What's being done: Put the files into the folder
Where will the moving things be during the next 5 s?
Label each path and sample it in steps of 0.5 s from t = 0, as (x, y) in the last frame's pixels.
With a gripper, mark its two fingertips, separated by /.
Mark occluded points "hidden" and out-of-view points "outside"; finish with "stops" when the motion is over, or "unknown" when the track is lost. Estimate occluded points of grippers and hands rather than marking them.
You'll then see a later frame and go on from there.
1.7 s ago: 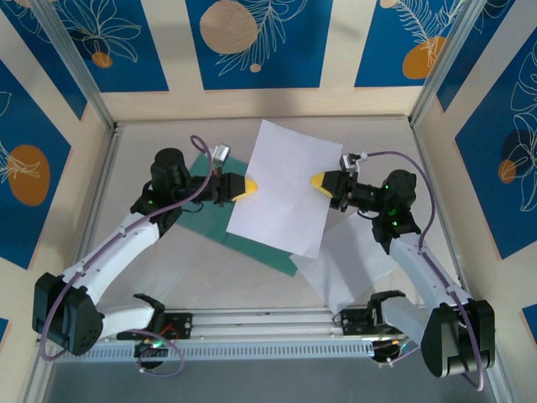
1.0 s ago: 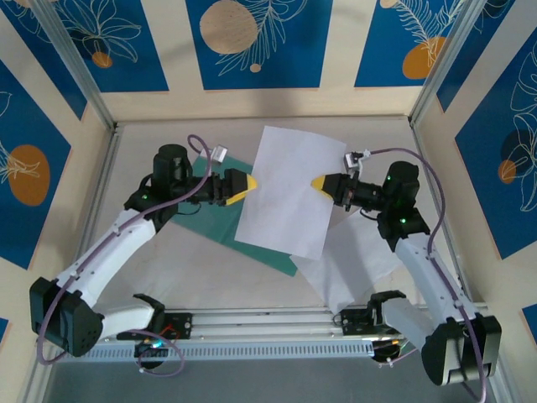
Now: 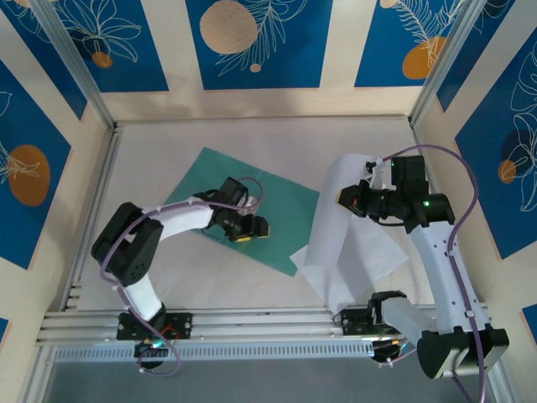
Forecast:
white paper sheet: (337, 210) (327, 202) (316, 194) (269, 183) (242, 181) (244, 180) (242, 178) (239, 179) (238, 183) (237, 186) (234, 185)
robot's left gripper: (251, 238)/(267, 236) (276, 233)/(288, 230) (257, 212)/(272, 208) (198, 229)/(217, 219) (190, 232)/(210, 223) (189, 237)/(209, 228) (189, 238)/(209, 229) (188, 240)/(209, 231) stops
robot's right gripper: (337, 199)/(337, 199) (339, 197)/(339, 197) (328, 187)/(328, 187) (263, 175)/(264, 175) (243, 172)/(244, 172) (247, 167)/(247, 167) (244, 167)/(245, 166) (242, 170)/(243, 170) (242, 174)/(243, 173) stops

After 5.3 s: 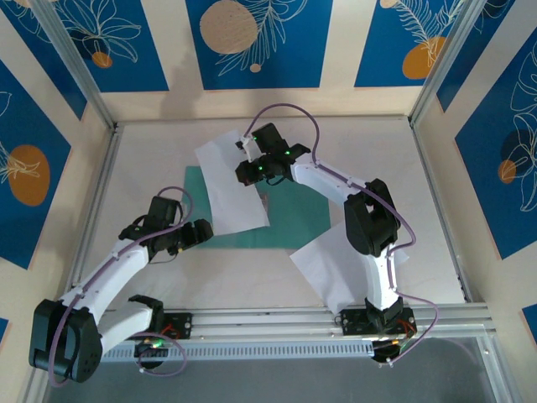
white paper sheet: (232, 185) (232, 187) (232, 189) (229, 193) (227, 194) (224, 195) (221, 197) stops
robot's right gripper: (238, 176)/(239, 176) (237, 176)/(238, 176) (236, 182)/(236, 182) (236, 186)/(237, 186) (234, 187)/(235, 187) (231, 188)/(232, 188) (229, 189)/(230, 189) stops

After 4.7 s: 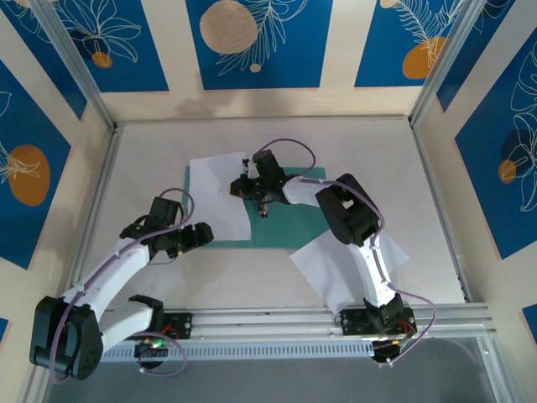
white paper sheet: (219, 199) (218, 200) (218, 202) (217, 201) (217, 201) (216, 201) (215, 202) (215, 204) stops
robot's right gripper: (229, 191)/(230, 191) (228, 193)/(228, 193) (229, 195)/(233, 196) (233, 183)/(239, 185) (237, 183)/(239, 183) (236, 181)/(237, 181) (236, 183)/(236, 183) (235, 185)/(235, 185) (234, 187)/(234, 188) (237, 192)/(237, 192) (234, 187)/(235, 187)

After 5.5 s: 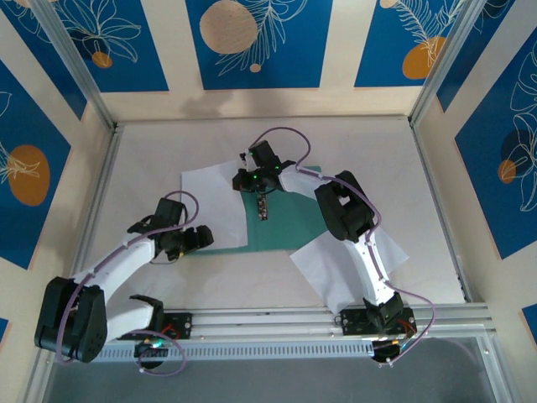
robot's left gripper: (186, 250)/(208, 240) (185, 250)/(208, 241) (184, 243)/(207, 234) (193, 218)/(216, 211) (207, 201)/(231, 199) (208, 201)/(233, 203) (208, 205)/(233, 207) (206, 204)/(231, 206) (208, 205)/(232, 206) (207, 206)/(232, 206) (202, 207)/(227, 206)
robot's right gripper: (233, 186)/(233, 186) (234, 190)/(234, 190) (235, 177)/(245, 178) (273, 192)/(284, 194) (282, 202)/(293, 205) (280, 209)/(292, 212) (280, 211)/(291, 214) stops

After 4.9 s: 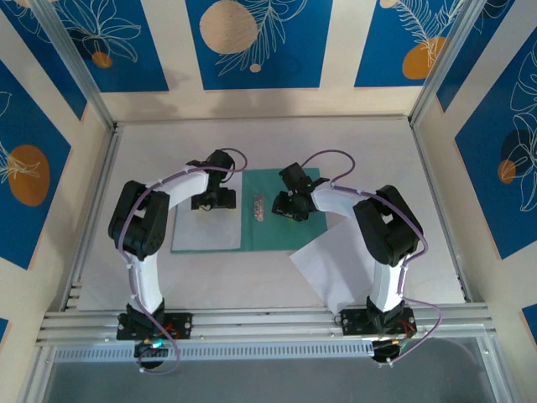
robot's left gripper: (203, 206)/(228, 206) (200, 207)/(225, 207) (204, 199)/(230, 200) (204, 207)/(230, 209) (203, 207)/(229, 208) (204, 208)/(229, 209) (201, 210)/(228, 211) (197, 206)/(224, 205) (199, 229)/(226, 228) (211, 219)/(237, 220) (230, 217)/(251, 218)
robot's right gripper: (277, 211)/(288, 214) (277, 211)/(288, 215) (275, 213)/(286, 216) (275, 213)/(286, 216) (275, 213)/(286, 216) (275, 213)/(286, 217) (275, 213)/(286, 217) (274, 214)/(285, 217) (273, 212)/(285, 216) (283, 207)/(295, 211) (293, 217)/(305, 220)

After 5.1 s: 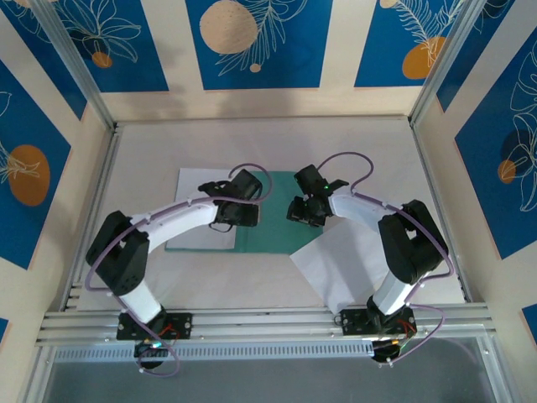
robot's left gripper: (233, 216)/(251, 218) (248, 217)/(257, 218) stops

